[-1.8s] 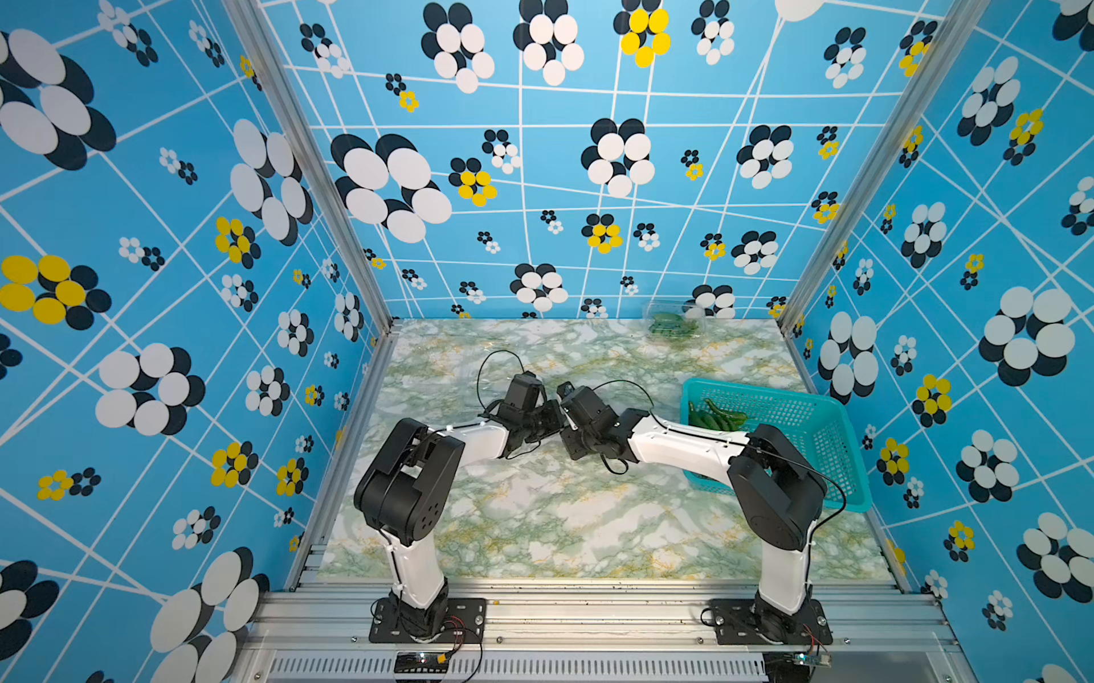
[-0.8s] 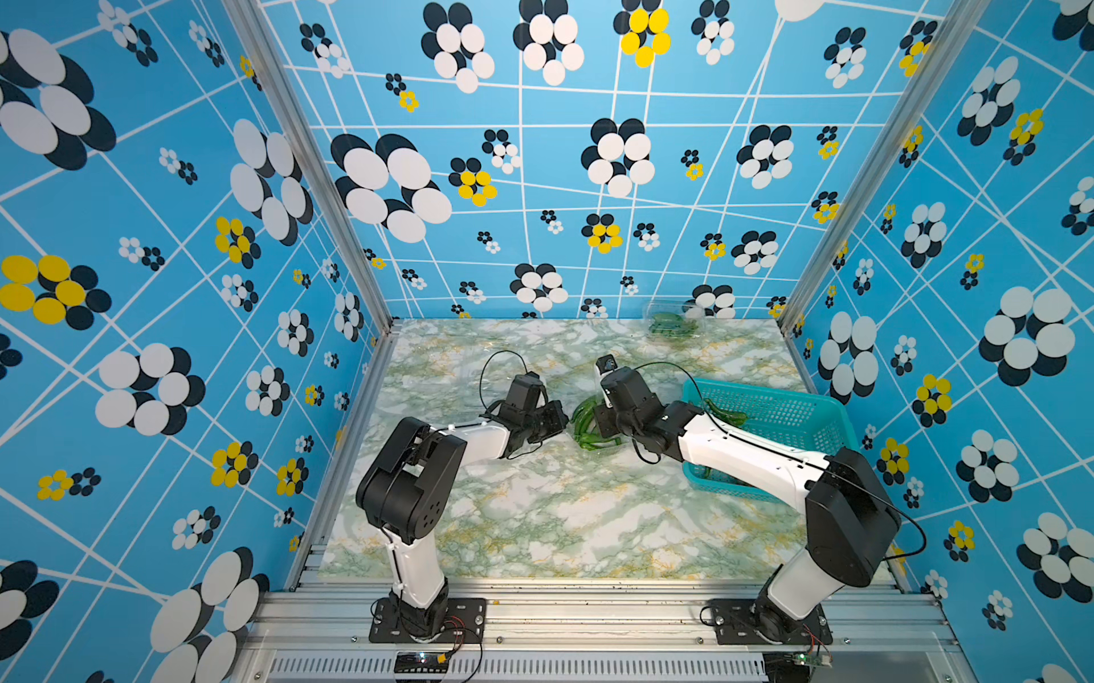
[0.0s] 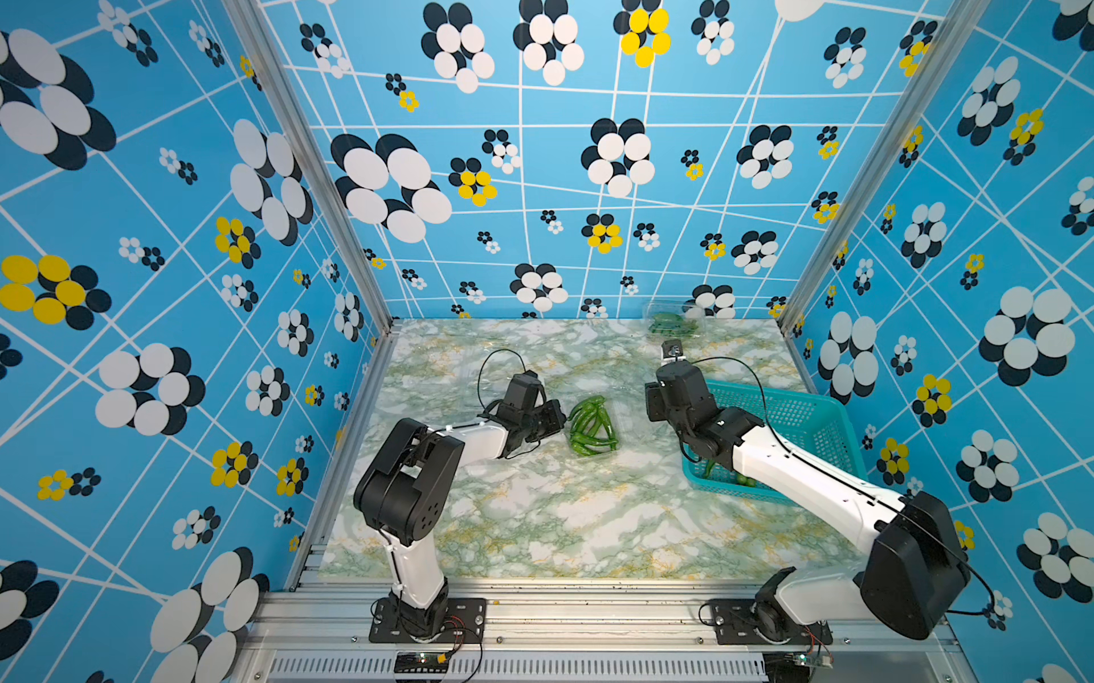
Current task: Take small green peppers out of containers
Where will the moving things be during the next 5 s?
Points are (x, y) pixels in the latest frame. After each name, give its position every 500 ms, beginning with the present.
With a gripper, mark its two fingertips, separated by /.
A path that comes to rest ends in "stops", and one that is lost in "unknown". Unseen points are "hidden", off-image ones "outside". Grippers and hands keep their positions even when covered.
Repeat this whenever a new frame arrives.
small green peppers: (591, 427) (591, 427) (588, 430) (584, 434) (583, 436) (611, 424) (691, 401) (720, 418) (714, 438) stops
robot's right gripper: (651, 385)/(676, 383) (639, 384)/(663, 379) (584, 437)/(601, 426) (576, 444)/(590, 433) (579, 442)/(581, 440) (593, 421)/(596, 419) (698, 386)/(702, 386) (732, 407)/(736, 409) (700, 397)/(720, 402) (612, 408)/(623, 406) (595, 419)/(607, 417)

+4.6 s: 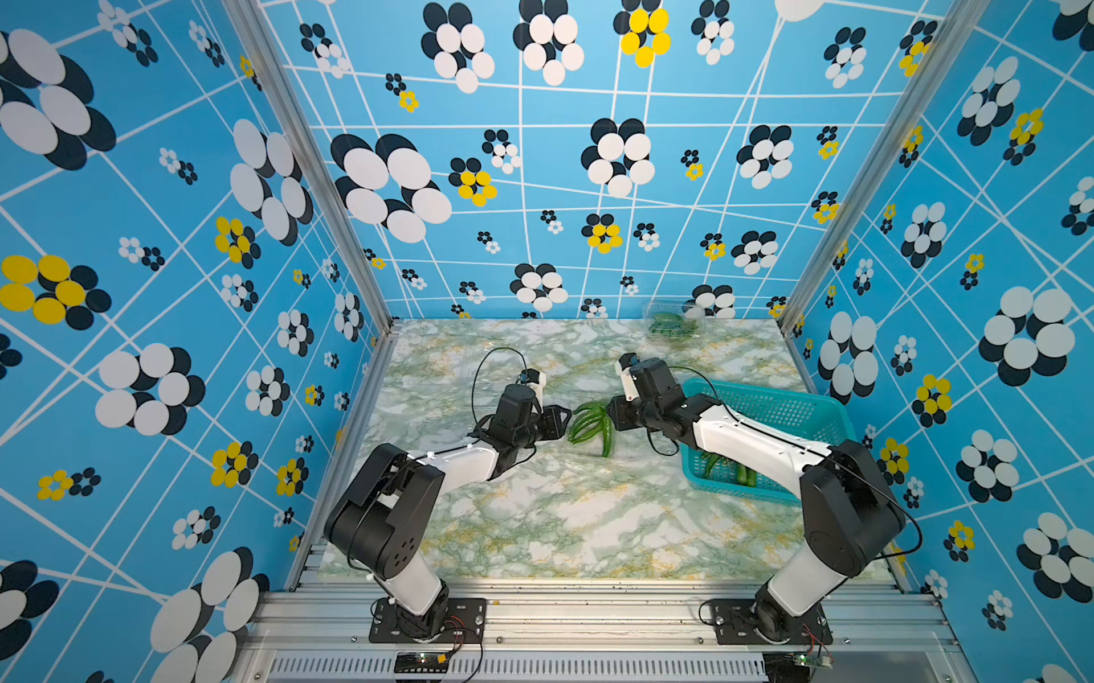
small green peppers: (590, 417) (590, 417) (590, 417) (590, 419) (591, 425) (590, 431) (587, 434) (612, 421) (697, 403) (711, 422) hidden
robot's left gripper: (558, 415)/(571, 414) (563, 415)/(575, 413) (560, 409)/(573, 408) (561, 409)/(574, 409) (560, 412)/(573, 411) (560, 412)/(572, 412) (560, 412)/(572, 412) (573, 415)/(586, 416) (623, 429)/(634, 435) (620, 435)/(631, 441) (559, 412)/(574, 413)
robot's right gripper: (608, 410)/(618, 408) (592, 418)/(605, 415) (600, 417)/(614, 413) (605, 425)/(611, 423) (610, 417)/(615, 416) (602, 426)/(606, 424) (596, 426)/(601, 424) (616, 414)/(621, 412) (735, 400)/(741, 403) (733, 418)/(751, 427) (659, 396)/(678, 398)

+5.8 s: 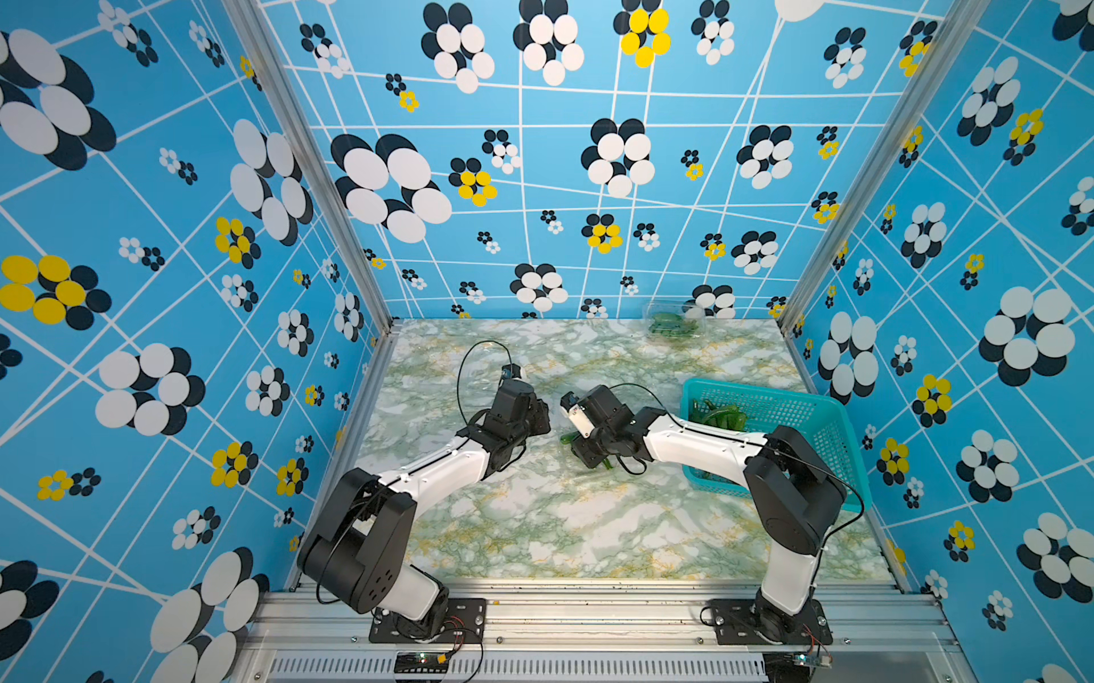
clear plastic clamshell: (598, 447) (596, 452) (596, 456) (605, 458) (617, 462) (621, 464) (620, 464) (617, 462) (610, 460) (601, 458) (593, 458)
small green peppers: (583, 444) (582, 447) (581, 446) (613, 416) (684, 399) (714, 426) (709, 440) stops
pair of small green peppers: (598, 449) (595, 454) (594, 458) (603, 458) (613, 461) (617, 463) (616, 462) (611, 460) (603, 458) (592, 455) (579, 456)
robot's left gripper: (533, 410)/(547, 407) (534, 411)/(548, 408) (534, 410)/(548, 408) (552, 410)/(566, 409) (604, 421)/(618, 427) (607, 427)/(621, 434) (602, 424)/(616, 431) (596, 430)/(611, 435) (575, 424)/(590, 426) (568, 425)/(582, 426) (568, 414)/(583, 415)
robot's right gripper: (574, 451)/(587, 440) (574, 454)/(584, 445) (580, 449)/(582, 448) (599, 425)/(601, 423) (708, 380)/(711, 380) (739, 406)/(742, 407) (727, 402)/(748, 410) (671, 392)/(692, 395) (614, 418)/(631, 414) (597, 432)/(613, 426) (585, 445)/(600, 439)

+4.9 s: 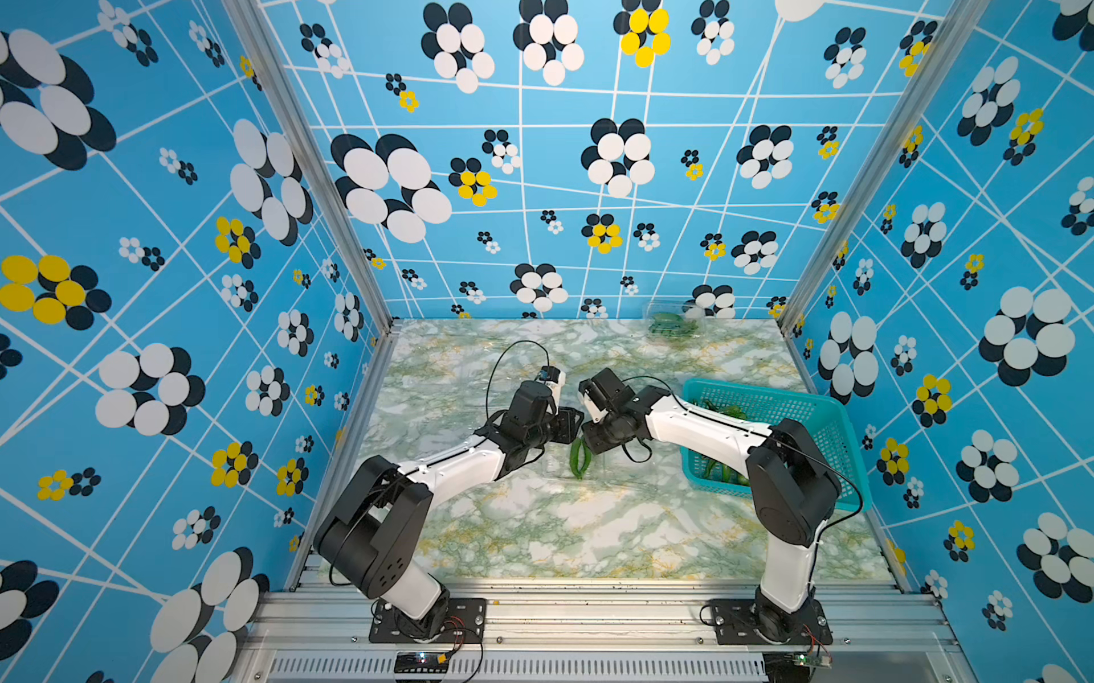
pair of small green peppers: (579, 456) (578, 456) (578, 456) (578, 456) (578, 454) hidden hidden hidden (711, 441) (719, 447) (729, 454)
robot's left gripper: (568, 414)/(583, 416) (566, 413)/(581, 414) (558, 415)/(574, 416) (548, 416)/(564, 416) (546, 420)/(562, 420) (544, 423)/(560, 424) (555, 409)/(572, 410) (539, 399)/(559, 398) (524, 398)/(556, 401) (548, 400)/(577, 407) (549, 394)/(577, 402)
robot's right gripper: (586, 444)/(601, 438) (580, 438)/(597, 430) (574, 450)/(588, 443) (567, 447)/(579, 442) (568, 449)/(577, 445) (570, 450)/(575, 448) (585, 435)/(587, 434) (636, 398)/(638, 398) (700, 401)/(702, 402) (694, 422)/(722, 428) (702, 392)/(745, 409)

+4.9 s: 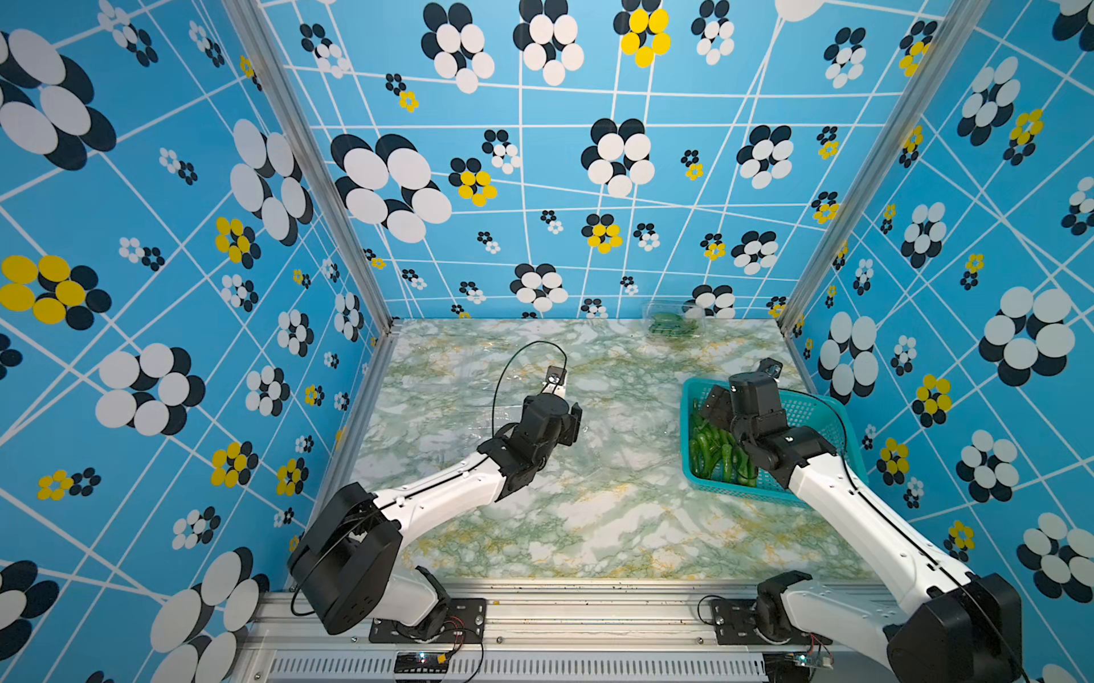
clear clamshell packed with green peppers: (672, 326) (672, 326) (672, 326) (672, 326) (670, 326) (647, 329) (611, 351) (580, 371) stops
robot's left gripper: (547, 398)/(576, 405) (567, 368)/(597, 375) (559, 388)/(589, 398) (535, 392)/(568, 402) (528, 404)/(563, 415) (530, 404)/(565, 415) (531, 404)/(566, 415) (527, 406)/(562, 416) (535, 388)/(569, 396) (576, 344)/(605, 350) (567, 328)/(595, 331)
robot's right gripper: (712, 395)/(751, 412) (662, 324)/(705, 329) (687, 314)/(718, 325) (689, 320)/(716, 337) (682, 321)/(708, 339) (659, 324)/(679, 336) (608, 355)/(627, 363) (599, 362)/(624, 370) (608, 399)/(631, 403) (597, 442)/(613, 443) (595, 463)/(608, 463)

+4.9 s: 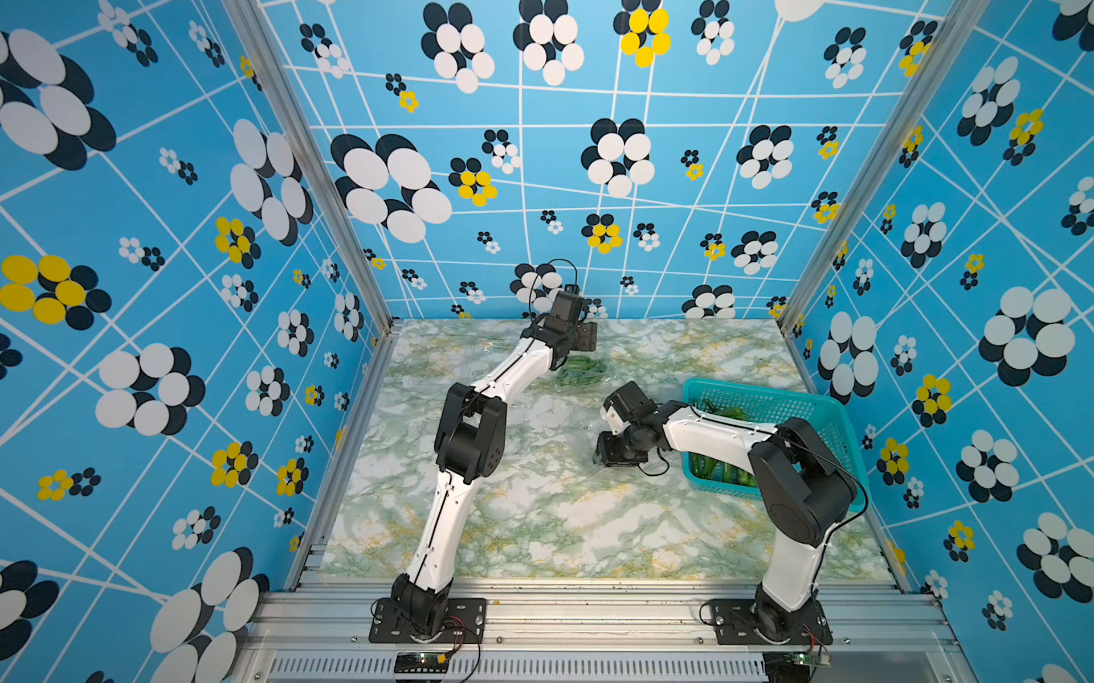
clear plastic clamshell: (609, 447) (633, 445) (644, 430) stops
clear clamshell packed with green peppers: (581, 371) (585, 376) (582, 386) (574, 396) (570, 408) (566, 418) (566, 418) (565, 417) (563, 412) stops
robot's left gripper: (565, 331)/(593, 333) (573, 341)/(600, 343) (573, 353)/(599, 355) (561, 364)/(586, 364) (562, 377)/(585, 378) (559, 381)/(582, 383) (556, 367)/(580, 368) (545, 405)/(572, 404) (548, 465)/(574, 463) (549, 472)/(573, 468) (541, 455)/(564, 449)
robot's right gripper: (594, 462)/(608, 462) (613, 462)/(627, 461) (635, 438)/(650, 437) (646, 402)/(659, 400) (636, 377)/(649, 376) (640, 348)/(655, 345) (635, 420)/(652, 419) (632, 450)/(647, 450) (606, 409)/(621, 408) (573, 359)/(589, 356) (558, 375)/(573, 370)

